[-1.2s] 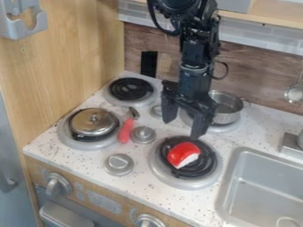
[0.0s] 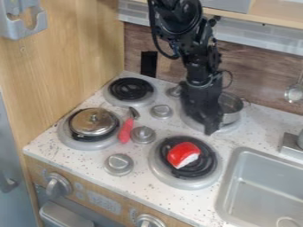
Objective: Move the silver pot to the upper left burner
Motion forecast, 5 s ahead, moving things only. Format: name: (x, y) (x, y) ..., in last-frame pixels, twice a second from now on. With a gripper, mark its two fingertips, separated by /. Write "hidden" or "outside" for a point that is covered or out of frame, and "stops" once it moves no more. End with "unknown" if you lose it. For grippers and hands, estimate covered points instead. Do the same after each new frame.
silver pot: (221, 108) (220, 108) (218, 109) (214, 110) (192, 109) (170, 106) (155, 98) (140, 90) (129, 86) stops
black robot gripper: (187, 118)/(209, 134) (204, 112)/(224, 128) (214, 110)/(231, 127) (218, 119)/(226, 131) (204, 120)/(208, 127) (184, 117)/(188, 121) (167, 107)/(171, 112) (150, 97)/(153, 102) (137, 93)/(141, 99) (129, 86)/(145, 96) (115, 92)/(141, 106)

